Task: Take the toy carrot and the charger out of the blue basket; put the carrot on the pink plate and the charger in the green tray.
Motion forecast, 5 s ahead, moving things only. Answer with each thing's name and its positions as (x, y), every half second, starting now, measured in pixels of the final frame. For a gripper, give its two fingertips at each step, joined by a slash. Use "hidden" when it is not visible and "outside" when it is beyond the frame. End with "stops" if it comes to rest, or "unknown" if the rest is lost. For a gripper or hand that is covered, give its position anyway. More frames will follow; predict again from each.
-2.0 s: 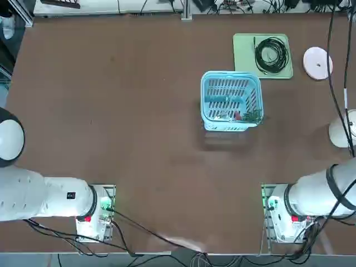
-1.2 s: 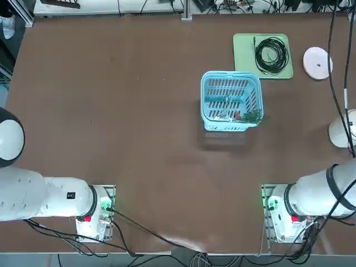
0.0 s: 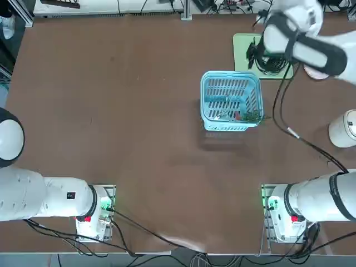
toy carrot: (246, 116) (246, 116) (246, 116) (246, 116) hidden hidden hidden hidden (255, 99) (265, 82) (283, 63)
right gripper: (249, 68)/(266, 71) (237, 86)/(253, 90) (235, 99)/(250, 103) (233, 108)/(246, 112) (228, 116)/(242, 119) (227, 119)/(240, 122) (228, 119)/(239, 122) (233, 117)/(240, 119) (240, 107)/(249, 108) (248, 89)/(258, 91) (266, 72)/(277, 74)

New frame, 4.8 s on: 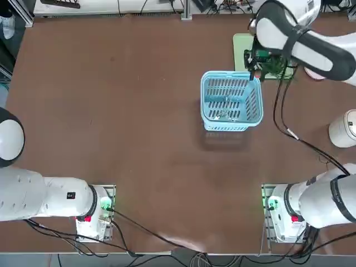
toy carrot: (270, 71) (295, 55) (321, 40) (335, 31) (336, 34) (335, 43) (336, 49) (324, 64) (320, 69) stops
right gripper: (251, 80)/(262, 82) (280, 64)/(291, 65) (309, 48)/(321, 49) (325, 40)/(337, 40) (323, 44)/(333, 43) (320, 52)/(329, 50) (320, 57)/(328, 54) (318, 57)/(331, 55) (315, 51)/(330, 50) (307, 37)/(324, 37) (285, 34)/(303, 36)

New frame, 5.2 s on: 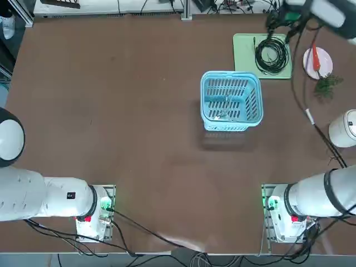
right gripper: (269, 40)/(286, 43) (237, 71)/(253, 74) (230, 81)/(245, 83) (226, 86)/(240, 88) (222, 91)/(235, 92) (221, 95)/(233, 96) (221, 96)/(233, 97) (222, 98)/(233, 99) (224, 99)/(231, 100) (227, 100)/(229, 100) (229, 98)/(231, 98)

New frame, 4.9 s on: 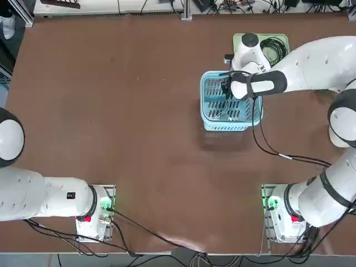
light blue charger with cable: (225, 110) (227, 109) (237, 105) (234, 94) (243, 77) (252, 48) (259, 37) (254, 39) (248, 44) (249, 46) (252, 47)
right gripper: (228, 98)/(230, 98) (232, 97)/(234, 97) (238, 90)/(241, 90) (238, 80)/(242, 80) (243, 57)/(247, 57) (260, 29)/(264, 29) (262, 19)/(266, 19) (255, 23)/(259, 23) (249, 30)/(252, 30) (250, 31)/(256, 31) (254, 31)/(263, 31)

